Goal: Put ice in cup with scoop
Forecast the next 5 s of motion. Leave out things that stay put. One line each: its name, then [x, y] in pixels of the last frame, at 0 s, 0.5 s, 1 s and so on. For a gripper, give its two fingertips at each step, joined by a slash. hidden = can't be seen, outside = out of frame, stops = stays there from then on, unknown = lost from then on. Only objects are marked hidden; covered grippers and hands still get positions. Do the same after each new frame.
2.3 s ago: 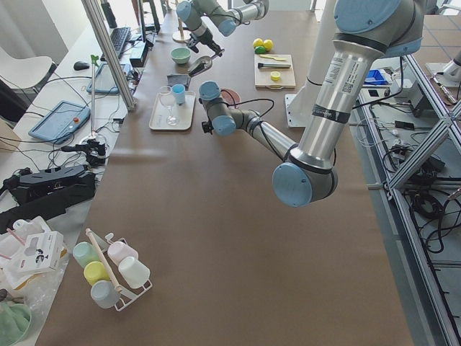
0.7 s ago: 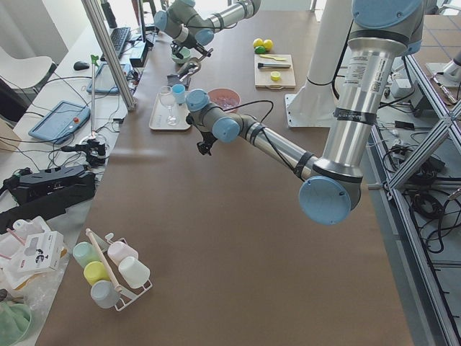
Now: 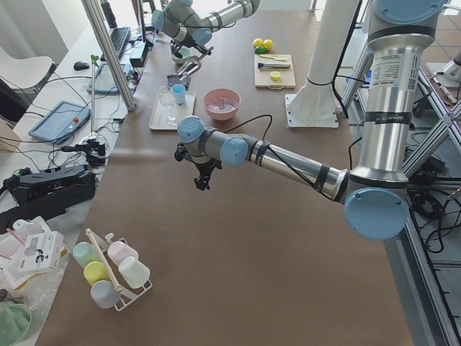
metal scoop: [192, 66] [192, 66] [193, 66] [196, 52] [200, 37] [204, 32] [208, 32] [212, 32] [219, 44] [225, 56] [229, 65]
robot's left gripper: [208, 186]/[219, 168] [209, 212]/[217, 191] [206, 240]/[214, 217] [209, 252]/[215, 227] [209, 251]/[215, 225] [214, 250]/[218, 224] [218, 254]/[221, 227] stops
robot's right gripper: [212, 53]/[210, 51] [213, 52]/[211, 51] [213, 52]/[212, 50] [213, 43]/[212, 41] [220, 28]/[218, 27] [223, 24]/[221, 23] [228, 27]/[227, 25] [232, 34]/[232, 33] [238, 53]/[238, 51] [245, 66]/[246, 64] [248, 68]/[248, 66]

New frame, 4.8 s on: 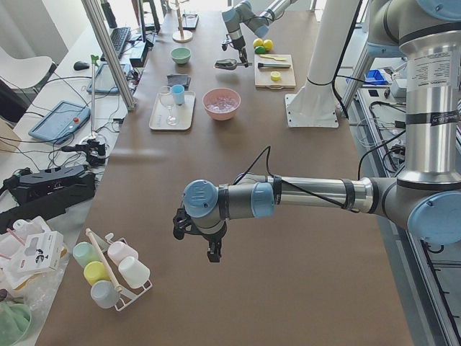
robot's right gripper: [247, 67]/[248, 66] [248, 69]/[248, 67] [248, 70]/[248, 68] [247, 70]/[248, 64] [241, 64]/[242, 58] [231, 48]/[232, 42] [229, 30]/[228, 23] [234, 12]/[233, 5] [235, 4]/outside [230, 5]/outside [230, 4]/outside

